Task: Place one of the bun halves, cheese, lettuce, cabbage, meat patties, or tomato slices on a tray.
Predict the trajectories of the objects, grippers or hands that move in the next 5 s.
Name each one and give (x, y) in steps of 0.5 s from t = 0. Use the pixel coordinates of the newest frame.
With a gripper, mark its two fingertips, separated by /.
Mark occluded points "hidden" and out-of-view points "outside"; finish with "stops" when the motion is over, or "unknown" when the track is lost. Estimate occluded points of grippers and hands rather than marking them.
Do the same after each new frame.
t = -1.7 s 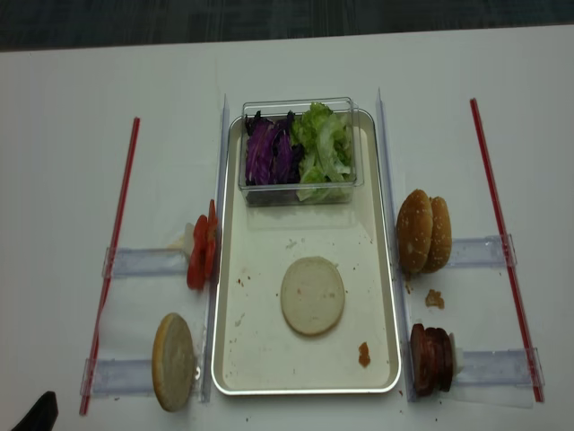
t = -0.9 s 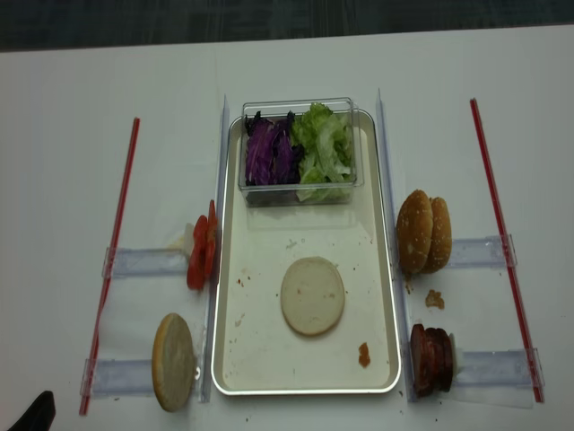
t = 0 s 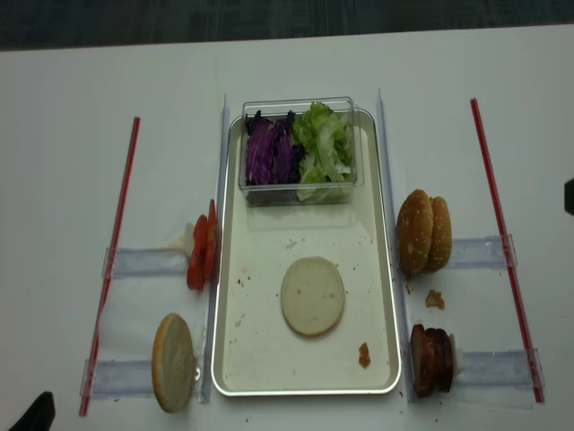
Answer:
right gripper: outside outside outside (349, 92)/(399, 85) (315, 119)/(361, 113) (308, 140)/(350, 135) (302, 152)/(341, 148) (306, 158)/(340, 154) (311, 161)/(338, 158) (317, 162)/(334, 160) (323, 163)/(329, 162)

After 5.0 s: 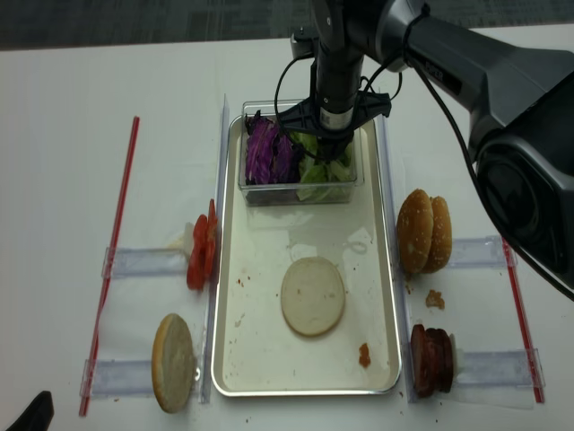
green lettuce leaf: (325, 146) (321, 147) (317, 149) (312, 199) (306, 281) (309, 288) stops
right gripper: (324, 163)/(329, 163) (317, 163)/(323, 162) (311, 163)/(316, 162) (306, 212)/(312, 211) (302, 295)/(309, 293) (307, 304)/(313, 303) (309, 304)/(315, 302) (298, 309)/(327, 297) (291, 304)/(330, 287) (285, 295)/(330, 273) (298, 237)/(339, 224)

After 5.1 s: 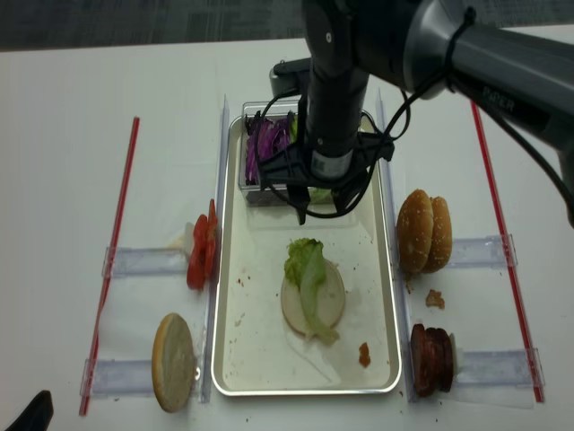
right gripper: (301, 224)/(342, 215) (347, 164)/(385, 160) (431, 108)/(470, 107) (467, 94)/(507, 94) (494, 113)/(538, 112) (560, 186)/(568, 185) outside outside outside outside outside

